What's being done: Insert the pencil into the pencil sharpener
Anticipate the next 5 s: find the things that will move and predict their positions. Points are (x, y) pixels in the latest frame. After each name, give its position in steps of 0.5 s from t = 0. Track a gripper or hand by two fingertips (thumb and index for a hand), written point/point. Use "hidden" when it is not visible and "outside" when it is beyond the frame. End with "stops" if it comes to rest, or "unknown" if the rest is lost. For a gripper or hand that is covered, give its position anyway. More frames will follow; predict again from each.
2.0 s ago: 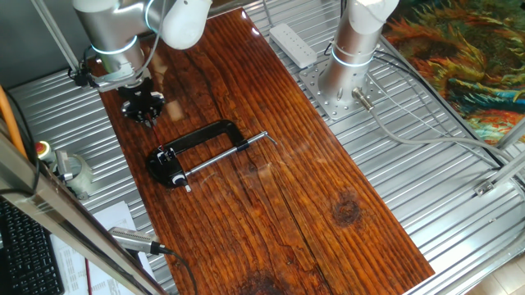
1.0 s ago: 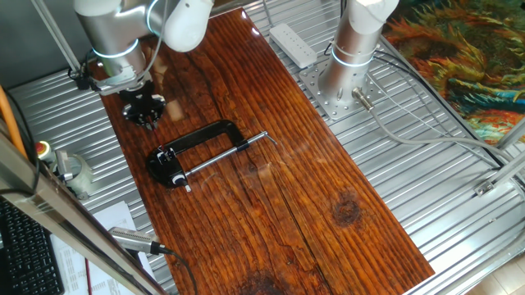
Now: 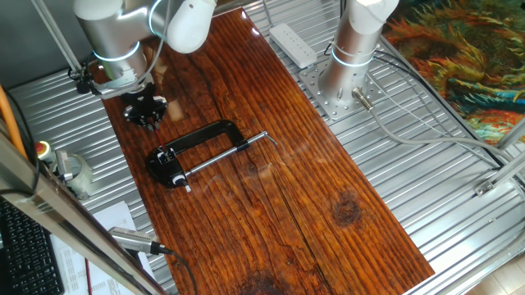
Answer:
red pencil: (153, 132) (153, 133) (154, 135) (154, 135) (155, 136) (155, 138) (156, 139) (157, 141) stops
gripper: (155, 128)/(154, 129) (155, 130)/(154, 131) (155, 131)/(154, 131) (156, 131)/(154, 132) (157, 133)/(155, 134) (157, 135)/(155, 136) (157, 135)/(156, 136) (158, 138)/(157, 139) stops

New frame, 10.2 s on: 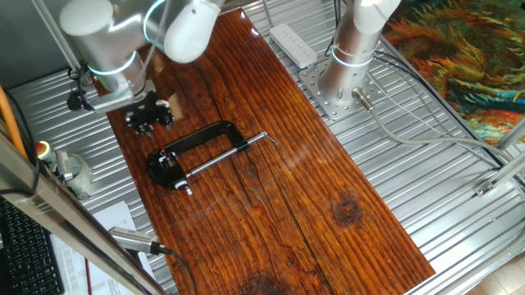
human hand: outside outside outside outside outside outside (150, 211)/(166, 193) (157, 208)/(175, 179) (151, 209)/(172, 179) (145, 214)/(163, 193) outside
gripper: (166, 129)/(153, 134) (172, 129)/(161, 131) (168, 132)/(167, 132) (167, 134)/(167, 134) (167, 132)/(167, 132) (169, 128)/(169, 128) stops

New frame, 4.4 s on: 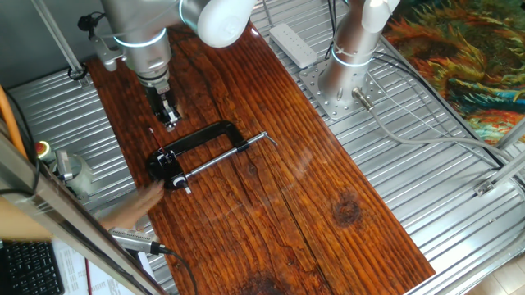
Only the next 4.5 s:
human hand: (145, 214)/(163, 193) outside (122, 149)/(136, 141) (133, 146)/(146, 137) (145, 147)/(156, 137) (143, 147)/(155, 140) (122, 140)/(136, 134) (78, 147)/(90, 141) outside outside

